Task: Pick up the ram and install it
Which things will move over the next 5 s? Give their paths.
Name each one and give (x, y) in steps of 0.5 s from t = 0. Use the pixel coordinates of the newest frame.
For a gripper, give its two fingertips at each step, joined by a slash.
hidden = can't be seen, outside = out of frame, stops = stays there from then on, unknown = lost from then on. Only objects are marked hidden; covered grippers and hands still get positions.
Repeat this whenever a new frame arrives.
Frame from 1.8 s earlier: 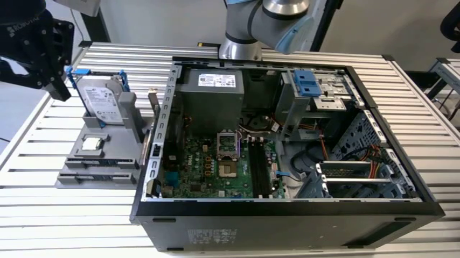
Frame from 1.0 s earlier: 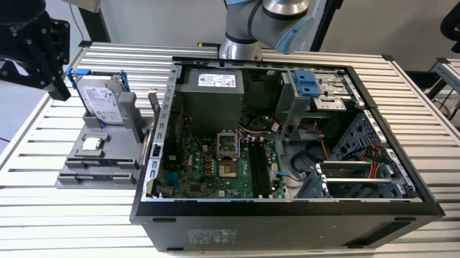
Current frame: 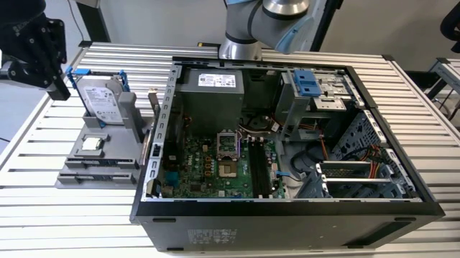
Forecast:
gripper: (62, 97)/(62, 97) (62, 97)/(62, 97) (62, 97)/(62, 97) (62, 97)/(62, 97) (62, 97)/(62, 97) (66, 72)/(49, 111) (65, 72)/(49, 111) (65, 72)/(49, 111) (68, 73)/(48, 112) (70, 75)/(48, 115) (71, 78)/(49, 117)

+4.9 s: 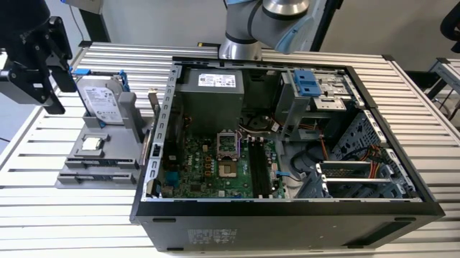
gripper: (70, 77)/(49, 117) (72, 80)/(51, 119) (73, 80)/(51, 120) (73, 81)/(51, 121) (74, 83)/(52, 122) (74, 84)/(53, 123) (75, 86)/(55, 125) (77, 88)/(56, 127) (78, 91)/(58, 130) (80, 98)/(61, 137) (82, 102)/(64, 140)

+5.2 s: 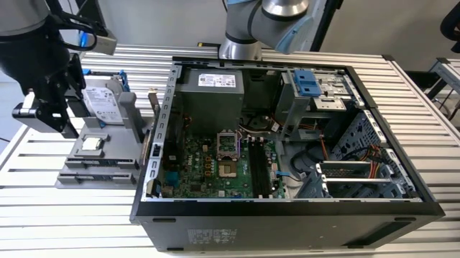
gripper: (83, 103)/(65, 142) (85, 106)/(67, 145) (86, 110)/(69, 149) (87, 116)/(70, 155) (88, 121)/(71, 161) (89, 124)/(72, 164) (89, 126)/(73, 166) (90, 129)/(74, 169) (91, 132)/(75, 172) stops

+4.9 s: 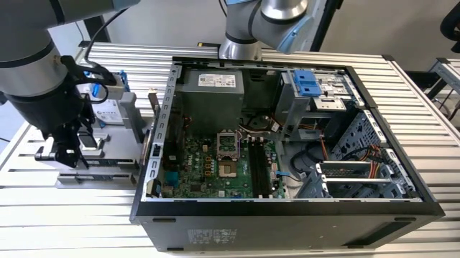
gripper: (92, 135)/(76, 174) (91, 138)/(76, 177) (93, 140)/(78, 179) (94, 142)/(80, 181) (95, 145)/(81, 183) (96, 148)/(82, 187) (97, 151)/(82, 190) (98, 153)/(83, 192) (99, 155)/(85, 194) stops

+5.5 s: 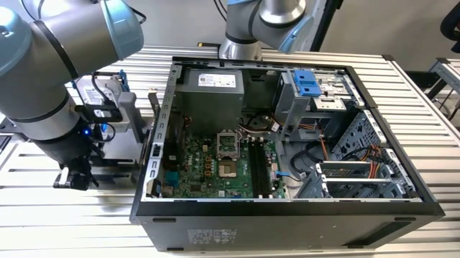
RAM stick: (96, 178) (96, 178) (96, 178) (96, 178) (96, 177) (96, 176) (96, 176) (96, 176) (95, 174) (93, 171) (91, 169)
gripper: (101, 156)/(87, 194) (101, 156)/(87, 194) (101, 156)/(87, 194) (101, 156)/(87, 194) (96, 177)/(96, 177) (96, 177)/(96, 177) (96, 177)/(96, 177) (96, 177)/(96, 177) (95, 175)/(95, 175) (93, 172)/(93, 172) (92, 170)/(92, 170)

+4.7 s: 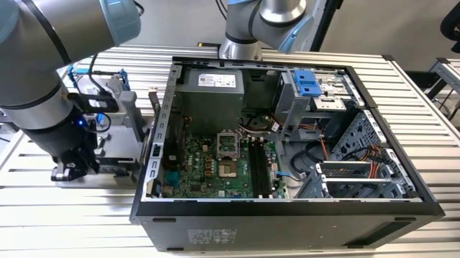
RAM stick: (92, 170) (91, 168) (89, 166) (89, 165) (88, 164) (88, 163) (87, 162) (86, 161) (85, 159) (84, 157) (83, 155)
gripper: (92, 171)/(92, 171) (91, 169)/(91, 169) (90, 167)/(90, 167) (89, 166)/(89, 166) (88, 165)/(88, 165) (88, 164)/(88, 164) (87, 163)/(87, 163) (86, 162)/(86, 162) (85, 160)/(85, 160) (84, 159)/(84, 159) (82, 156)/(82, 156)

